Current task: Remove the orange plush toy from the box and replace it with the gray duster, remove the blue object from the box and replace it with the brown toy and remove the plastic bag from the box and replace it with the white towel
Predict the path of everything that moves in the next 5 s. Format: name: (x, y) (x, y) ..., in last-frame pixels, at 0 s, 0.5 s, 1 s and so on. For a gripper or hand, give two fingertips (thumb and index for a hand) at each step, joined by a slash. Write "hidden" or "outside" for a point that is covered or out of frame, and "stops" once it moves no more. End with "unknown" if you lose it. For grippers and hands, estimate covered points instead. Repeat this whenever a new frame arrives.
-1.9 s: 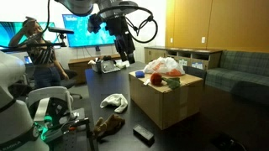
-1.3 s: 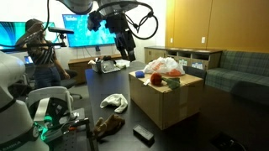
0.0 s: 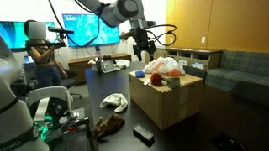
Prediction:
orange plush toy with green leaves: (163, 81) (163, 81) (164, 81) (164, 81) (166, 82) (167, 82) (169, 83) (160, 95) (150, 108) (147, 133) (147, 147)
human hand on the left: (55, 47)/(59, 46) (60, 49)/(64, 48) (58, 51)/(62, 51) (57, 52)/(61, 53) (57, 53)/(60, 53) (52, 51)/(56, 51) (40, 49)/(43, 49) (35, 50)/(38, 50) (32, 52)/(36, 52) (27, 54)/(31, 55) outside
gripper: (152, 61)/(141, 61) (151, 67)/(141, 67) (153, 72)/(144, 70) (158, 75)/(149, 74) (160, 79)/(152, 78) (160, 80)/(157, 80) (162, 80)/(161, 80) (161, 81)/(159, 81) (146, 100)/(146, 99) (145, 127)/(145, 125) (147, 149)/(148, 146)

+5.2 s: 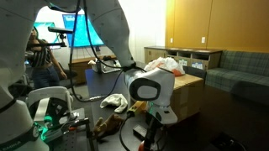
gripper: outside/(150, 145) (149, 142)/(153, 130) (143, 124)/(146, 114) (131, 120)/(136, 111) (130, 127)/(137, 118) (134, 131)/(141, 122) (134, 135)/(141, 127) (139, 140)/(147, 131) (146, 145)/(153, 137) (148, 143)/(152, 137) (144, 141)/(148, 135)

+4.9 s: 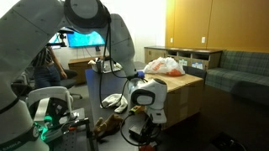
gray duster block: (140, 133) (136, 124) (141, 104) (155, 82) (166, 76) (170, 81) stops
human hand on the left: outside (35, 42)/(39, 42) (44, 47)/(47, 47) (60, 50)/(63, 50) (64, 55)/(68, 55) (65, 56)/(68, 56) (63, 55)/(67, 55) (60, 49)/(64, 49) (57, 49)/(61, 49) (55, 49)/(59, 49) (56, 50)/(60, 51)
gripper: (145, 142)/(149, 136) (143, 133)/(145, 127) (152, 108)/(153, 103) (166, 79)/(165, 76) (178, 76)/(174, 74) (181, 82)/(176, 79) (179, 80)/(174, 78) (178, 75)/(170, 72) (163, 72)/(153, 71) (149, 72)/(139, 72) (146, 71)/(135, 72)

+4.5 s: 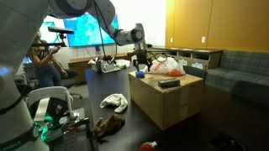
blue sponge: (140, 74) (140, 74) (140, 74) (140, 74) (141, 74) (141, 73) (140, 73) (137, 75) (133, 84) (134, 95) (138, 108)
human hand on the left: (55, 49)/(59, 49) (56, 50)/(60, 50) (56, 51)/(60, 52) (57, 52)/(60, 52) (56, 51)/(60, 51) (52, 50)/(56, 50) (45, 48)/(49, 48) (38, 48)/(42, 48) (39, 49)/(43, 50) (35, 51)/(38, 53) outside
human hand on the right: (67, 73)/(67, 77) (67, 73)/(67, 77) (68, 73)/(67, 76) (68, 73)/(67, 76) (68, 73)/(68, 76) (68, 73)/(68, 77) (68, 74)/(67, 78) (67, 75)/(67, 78) (67, 75)/(66, 78) (64, 76)/(64, 79) (63, 76)/(62, 80)
gripper: (149, 72)/(139, 72) (146, 72)/(135, 72) (146, 72)/(136, 73) (147, 74)/(136, 75) (147, 76)/(138, 77) (146, 76)/(140, 77) (143, 76)/(141, 76) (139, 78)/(137, 78) (134, 87)/(132, 87) (135, 98)/(133, 98) (140, 107)/(131, 106)

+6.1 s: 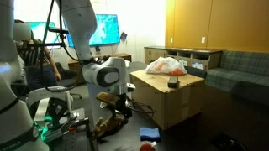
brown plush animal: (109, 126) (109, 126) (109, 126) (109, 126) (108, 126) (108, 125) (108, 124) (108, 122) (118, 108) (130, 94) (142, 80)
human hand on the left: outside outside outside outside outside outside outside outside (46, 42)/(50, 42) (51, 44)/(55, 43) (60, 47)/(64, 47)
human hand on the right: (61, 77)/(60, 81) (62, 76)/(61, 80) (63, 75)/(62, 78) (63, 75)/(62, 79) (63, 75)/(62, 79) (63, 76)/(62, 79) (63, 76)/(62, 79) (63, 77)/(62, 80) (63, 76)/(63, 80) (64, 76)/(64, 79) (66, 75)/(65, 78)
gripper: (126, 123)/(115, 118) (120, 122)/(112, 114) (114, 116)/(108, 108) (113, 116)/(106, 109) (114, 119)/(107, 111) (116, 123)/(110, 116) (115, 123)/(113, 121) (116, 120)/(115, 119) (125, 109)/(124, 108) (140, 82)/(139, 82) (152, 69)/(151, 69)

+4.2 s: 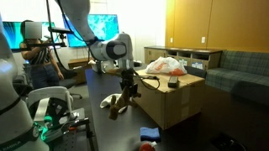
brown plush animal: (123, 102) (135, 88) (146, 75) (147, 68) (147, 67) (151, 70) (153, 72) stops
human hand on the left: (46, 42)/(50, 42) (55, 45)/(59, 45) (64, 48)/(67, 48) (67, 49)/(71, 50) (68, 52)/(71, 52) (67, 51)/(70, 51) (65, 49)/(68, 49) (65, 47)/(68, 47) (67, 49)/(71, 49) (69, 51)/(73, 51) (70, 53)/(74, 53)
human hand on the right: (63, 76)/(63, 80) (65, 75)/(65, 79) (66, 74)/(66, 78) (68, 74)/(67, 78) stops
gripper: (130, 99)/(129, 98) (145, 74)/(144, 74) (155, 69)/(154, 69) (153, 65)/(152, 65) (152, 64)/(151, 63) (157, 67)/(156, 67) (161, 68)/(155, 66) (164, 62)/(155, 62) (161, 58)/(152, 58) stops

